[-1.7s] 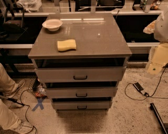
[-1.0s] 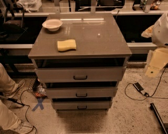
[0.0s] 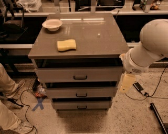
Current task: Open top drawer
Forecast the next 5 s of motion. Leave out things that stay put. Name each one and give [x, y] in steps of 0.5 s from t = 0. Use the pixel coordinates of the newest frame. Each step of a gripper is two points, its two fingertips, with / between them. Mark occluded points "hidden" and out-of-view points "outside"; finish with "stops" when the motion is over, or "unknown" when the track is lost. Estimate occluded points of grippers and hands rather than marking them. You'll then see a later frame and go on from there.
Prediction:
robot gripper with yellow fingers: [122, 93]/[120, 57] [120, 94]/[115, 59] [118, 95]/[111, 61] [114, 94]/[107, 62] [110, 92]/[103, 63] [106, 90]/[100, 65] [104, 86]/[100, 69] [103, 83]/[100, 72] [103, 82]/[101, 73] [103, 81]/[101, 74] [103, 81]/[102, 74]

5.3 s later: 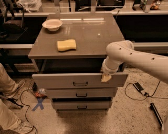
gray drawer with black handle: [80, 74] [80, 74] [80, 74] [80, 74] [80, 74] [80, 76] [80, 80] [80, 79] [80, 80] stops
robot gripper with yellow fingers: [103, 81]/[102, 75] [104, 84]/[102, 73] [107, 91]/[101, 68] [109, 94]/[103, 67] [109, 95]/[104, 70] [108, 92]/[105, 77] [109, 93]/[106, 84] [108, 92]/[106, 83] [109, 94]/[107, 84] [109, 95]/[107, 85] [109, 96]/[108, 85]

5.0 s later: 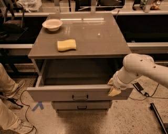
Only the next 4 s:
robot gripper with yellow fingers: [109, 96]/[108, 85] [112, 103]/[107, 84] [113, 103]/[108, 82] [111, 98]/[109, 86] [112, 99]/[110, 89] [112, 99]/[110, 89] [112, 99]/[110, 89] [115, 101]/[111, 86] [122, 108]/[114, 75]

